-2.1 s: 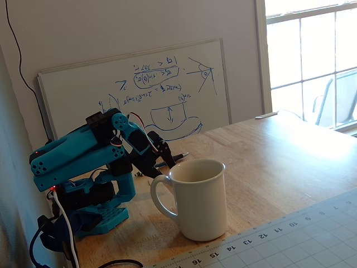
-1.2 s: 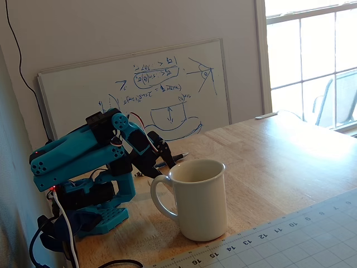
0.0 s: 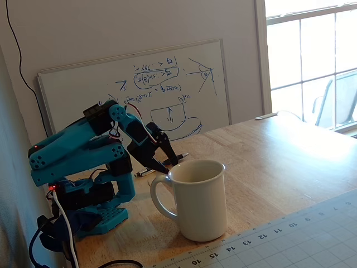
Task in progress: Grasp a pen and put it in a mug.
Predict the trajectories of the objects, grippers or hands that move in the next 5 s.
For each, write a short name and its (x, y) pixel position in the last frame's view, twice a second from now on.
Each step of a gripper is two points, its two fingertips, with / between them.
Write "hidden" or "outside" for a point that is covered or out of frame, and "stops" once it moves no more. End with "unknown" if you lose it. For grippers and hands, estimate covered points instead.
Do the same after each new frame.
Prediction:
blue and black pen: (162, 164) (162, 164) (162, 164) (162, 164) (162, 164) (162, 164) (161, 164) (166, 155) (178, 133) (206, 75) (226, 62)
gripper: (176, 175)/(177, 174) (180, 140)/(181, 140) (176, 120)/(177, 120) (172, 135)/(177, 138) (161, 152)/(171, 156) (162, 160)/(172, 164) (162, 164)/(171, 168) (162, 164)/(165, 165) (183, 129)/(185, 130) (208, 69)/(211, 69) (228, 58)/(230, 57)

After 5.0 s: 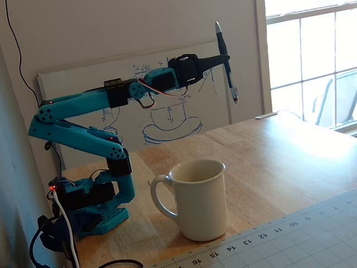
blue and black pen: (226, 62) (226, 71) (218, 86) (212, 99) (208, 116) (207, 126) (207, 146) (207, 170) (207, 185) stops
gripper: (228, 58)/(230, 57) (232, 67)/(232, 67) (222, 78)/(219, 78) (222, 96)/(220, 96) (215, 115)/(213, 115) (213, 124)/(211, 124) (214, 123)/(211, 124) (209, 91)/(208, 87) (207, 100)/(207, 99) (192, 162)/(192, 161) (178, 185)/(178, 184)

